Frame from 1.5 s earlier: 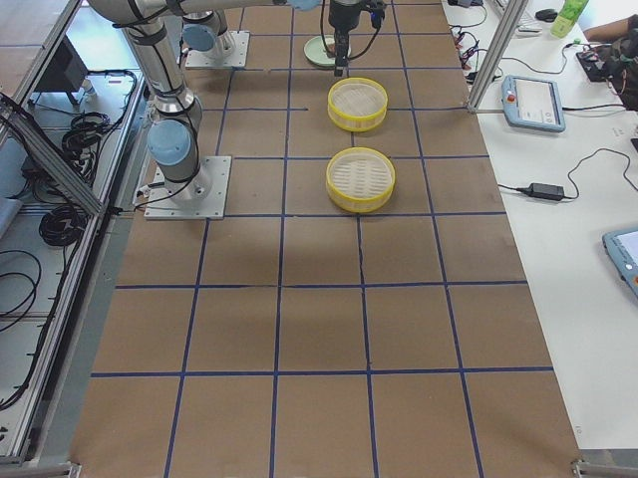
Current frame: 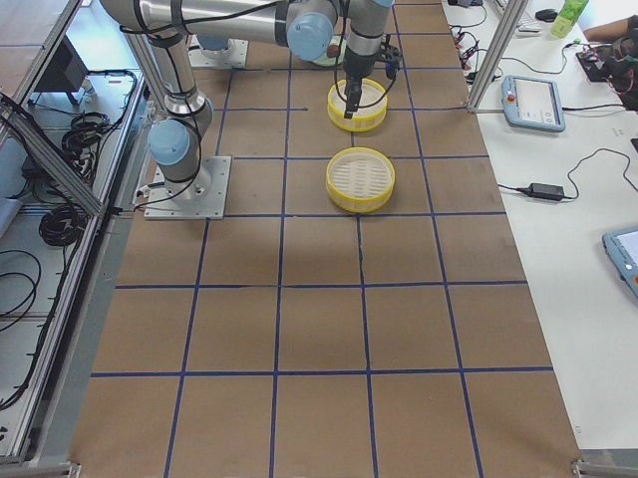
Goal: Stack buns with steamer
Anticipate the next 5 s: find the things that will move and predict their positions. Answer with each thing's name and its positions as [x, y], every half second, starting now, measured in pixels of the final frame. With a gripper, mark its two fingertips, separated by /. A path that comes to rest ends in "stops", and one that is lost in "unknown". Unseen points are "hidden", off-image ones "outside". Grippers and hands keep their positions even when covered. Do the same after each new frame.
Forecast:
yellow steamer basket: [360, 179] [360, 179] [360, 179] [360, 180] [363, 178] [367, 171] [371, 165] [373, 154] [374, 135] [375, 117] [369, 104]
right gripper: [348, 118]/[349, 113] [357, 163]/[358, 156] [366, 208]/[366, 199] [366, 212]/[366, 206] [367, 206]/[367, 202] [371, 198]/[371, 194] [375, 191]/[375, 187] [376, 178]/[376, 174] [375, 159]/[375, 155] [373, 139]/[373, 135] [365, 124]/[365, 120]
left gripper: outside outside [331, 45]/[332, 40] [329, 44]/[330, 39] [331, 46]/[333, 41] [340, 51]/[341, 46] [350, 56]/[350, 51] [354, 59]/[354, 54] [353, 60]/[353, 55] [352, 61]/[352, 56] [348, 54]/[348, 49]

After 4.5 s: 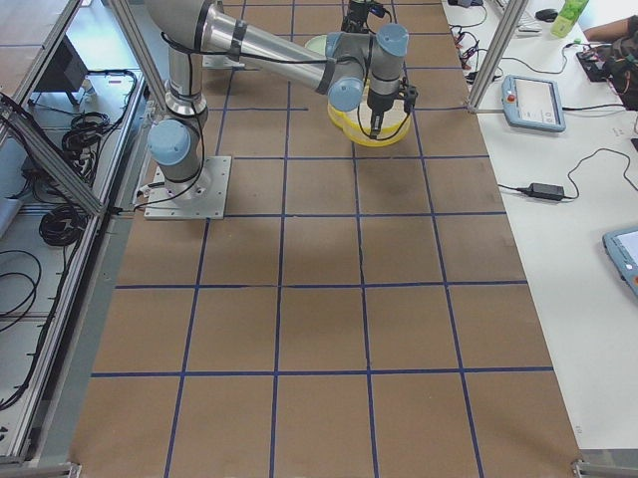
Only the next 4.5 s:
yellow steamer basket: [375, 116] [368, 103] [362, 90] stops
brown bun: hidden hidden hidden hidden hidden hidden hidden hidden [353, 73] [358, 86]
right gripper: [373, 138]/[373, 134] [365, 124]/[365, 120] [356, 109]/[356, 105] [354, 108]/[354, 104] [352, 109]/[353, 105] [352, 110]/[352, 105] [350, 108]/[351, 102] [348, 93]/[349, 88] [346, 79]/[346, 74] [342, 71]/[342, 66]
left gripper: [352, 61]/[352, 56] [348, 54]/[348, 49] [345, 47]/[345, 42] [340, 48]/[340, 43] [339, 49]/[339, 44] [342, 48]/[342, 43] [346, 50]/[346, 45] [349, 62]/[349, 57] [353, 72]/[353, 67] [355, 50]/[355, 45]

